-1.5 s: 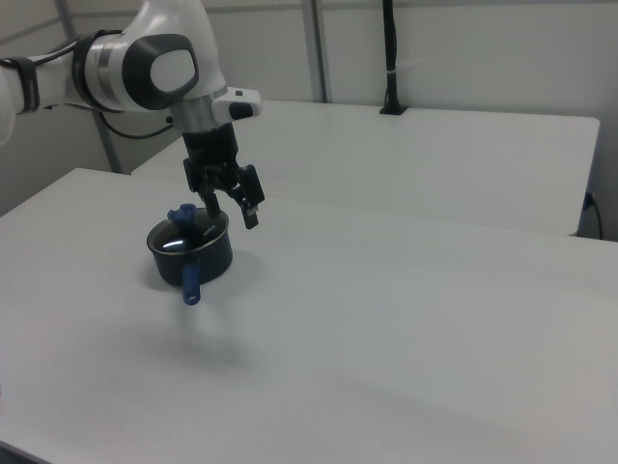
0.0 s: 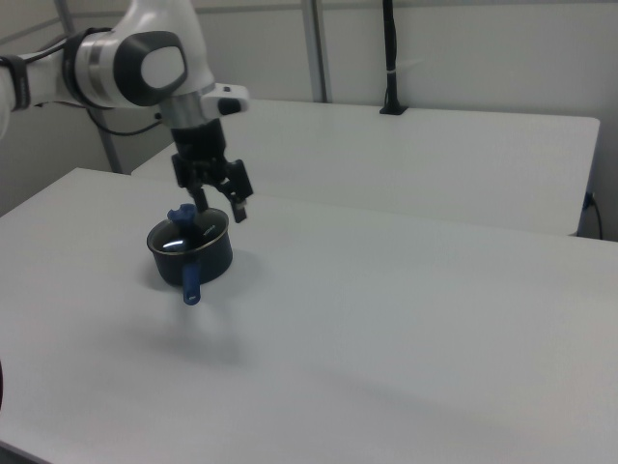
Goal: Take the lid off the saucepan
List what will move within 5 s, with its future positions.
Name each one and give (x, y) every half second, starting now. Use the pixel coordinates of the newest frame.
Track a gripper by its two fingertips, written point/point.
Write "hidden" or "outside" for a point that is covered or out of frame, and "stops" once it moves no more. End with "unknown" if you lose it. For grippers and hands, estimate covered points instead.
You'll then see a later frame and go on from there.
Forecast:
glass lid with blue knob: (187, 230) (187, 230) (187, 230) (187, 230) (187, 230) (188, 228) (188, 225) (220, 237) (292, 271) (344, 301) (345, 317)
robot gripper: (203, 209)/(240, 219) (186, 200)/(216, 213) (169, 193)/(193, 206) (170, 199)/(194, 210) (170, 206)/(195, 214) (172, 209)/(195, 216) (174, 208)/(193, 214) (206, 221)/(223, 228) (279, 253)/(298, 263) (332, 282)/(352, 293) (333, 299)/(353, 310)

